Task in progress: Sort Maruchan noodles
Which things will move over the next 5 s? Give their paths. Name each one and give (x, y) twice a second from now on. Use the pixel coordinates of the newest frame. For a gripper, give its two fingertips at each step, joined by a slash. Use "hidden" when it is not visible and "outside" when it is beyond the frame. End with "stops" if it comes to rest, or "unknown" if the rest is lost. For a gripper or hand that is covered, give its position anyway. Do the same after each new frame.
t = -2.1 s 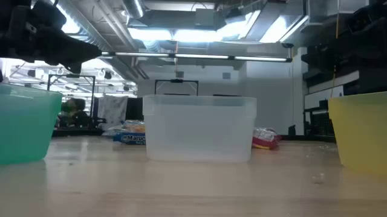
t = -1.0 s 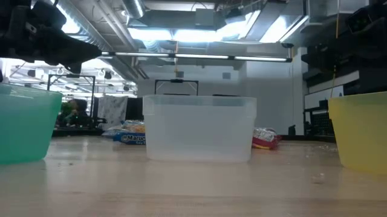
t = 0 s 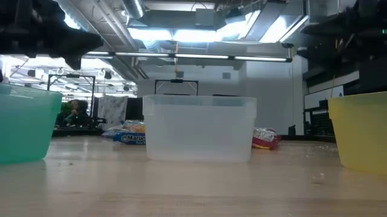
orange chicken ramen packet: hidden hidden hidden hidden hidden hidden hidden hidden hidden (215, 92) (224, 61)
robot's left gripper: (102, 40)/(99, 36) (99, 17)/(96, 12) (97, 9)/(94, 4) stops
robot's right gripper: (301, 31)/(297, 51) (286, 26)/(298, 32) (239, 63)/(255, 70) (238, 98)/(255, 107) (218, 102)/(234, 112) (212, 113)/(229, 122) (214, 118)/(224, 123) (219, 120)/(219, 121) (213, 101)/(213, 101) (217, 66)/(217, 66) (220, 14)/(220, 14)

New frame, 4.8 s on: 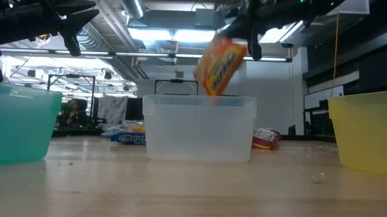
orange chicken ramen packet: (220, 67) (232, 52) (238, 36) (225, 26) (227, 47) (223, 68) (225, 87) (223, 100) (221, 111) (218, 117) (216, 119)
clear plastic bin: (200, 128) (200, 128) (200, 128) (200, 128) (200, 128) (200, 128) (205, 128) (212, 128) (217, 128) stops
robot's left gripper: (98, 11)/(95, 5) (98, 10)/(95, 5) (98, 11)/(95, 5) (98, 13)/(96, 7) (99, 13)/(96, 7) (100, 19)/(98, 13) (100, 19)/(98, 13) (100, 20)/(98, 14) (101, 23)/(99, 17) (102, 24)/(100, 19) (102, 27)/(101, 21)
robot's right gripper: (217, 31)/(217, 31) (229, 3)/(229, 3) outside outside outside (217, 9)/(217, 9) (212, 26)/(212, 26) (206, 61)/(206, 61) (207, 84)/(207, 84) (211, 98)/(211, 98) (204, 93)/(204, 93)

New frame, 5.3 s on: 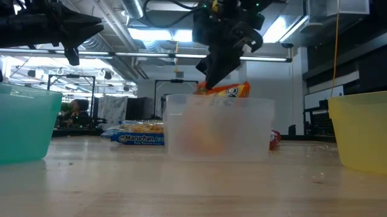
orange chicken ramen packet: (216, 118) (215, 119) (211, 121) (208, 122) (208, 122) (208, 122) (205, 123) (201, 121) (196, 116) (192, 111) (190, 126)
clear plastic bin: (219, 128) (215, 128) (210, 128) (206, 128) (206, 128) (206, 128) (202, 127) (203, 127) (207, 128) (212, 128) (211, 128)
robot's left gripper: (102, 27)/(101, 21) (103, 27)/(101, 22) (103, 28)/(101, 23) (104, 39)/(103, 34) stops
robot's right gripper: (208, 89)/(208, 89) (208, 92)/(208, 92) (192, 84)/(192, 84) (186, 72)/(174, 73) (223, 79)/(227, 95) (214, 99)/(222, 113) (206, 91)/(213, 110) (210, 99)/(211, 104) (206, 77)/(206, 77) (218, 60)/(218, 60) (194, 63)/(194, 63)

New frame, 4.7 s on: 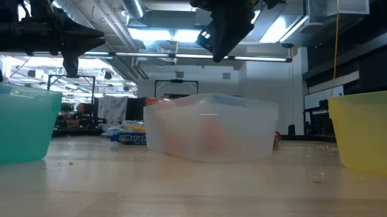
orange chicken ramen packet: (190, 126) (190, 126) (209, 135) (212, 137) (215, 138) (215, 138) (213, 136) (207, 136) (200, 137) (196, 137) (196, 137)
clear plastic bin: (211, 128) (211, 128) (216, 128) (216, 128) (216, 128) (216, 128) (212, 128) (205, 128) (198, 127) (194, 127) (194, 127)
robot's right gripper: (216, 62)/(216, 62) (185, 78)/(185, 78) (198, 114)/(198, 114) (186, 108)/(186, 108) (192, 113)/(192, 113) (182, 111)/(182, 111) (211, 117)/(211, 117) (236, 108)/(236, 108) (232, 111)/(232, 111) (249, 93)/(248, 92) (263, 80)/(267, 84)

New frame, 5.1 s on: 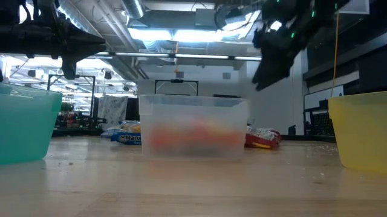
red ramen packet: (253, 138) (253, 138) (256, 136) (260, 135) (257, 137) (253, 138) (253, 138) (253, 138) (255, 136) (255, 127) (262, 116)
robot's right gripper: (251, 85)/(255, 91) (239, 119)/(246, 123) (235, 134)/(244, 138) (245, 142)/(247, 143) (239, 117)/(239, 117) (274, 116)/(274, 117) (285, 138)/(274, 134) (281, 150)/(275, 147) (276, 142)/(276, 142) (278, 112)/(278, 112) (286, 88)/(286, 88)

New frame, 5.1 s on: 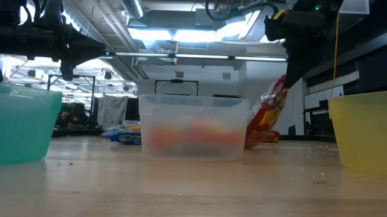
red ramen packet: (264, 114) (269, 119) (275, 124) (276, 139) (276, 139) (276, 139) (273, 139) (268, 139) (265, 136) (265, 128) (266, 121)
robot's left gripper: (106, 52)/(105, 47) (106, 51)/(105, 47) (106, 51)/(105, 47) (106, 51)/(105, 47) (105, 56)/(105, 52) (105, 57)/(105, 53) (105, 61)/(105, 57) stops
robot's right gripper: (286, 87)/(286, 87) (273, 55)/(273, 55) (275, 55)/(275, 55) (281, 58)/(281, 59) (298, 116)/(272, 109) (295, 146)/(267, 141) (288, 146)/(263, 142) (277, 148)/(271, 147) (278, 143)/(278, 143) (278, 111)/(278, 111) (280, 93)/(280, 93)

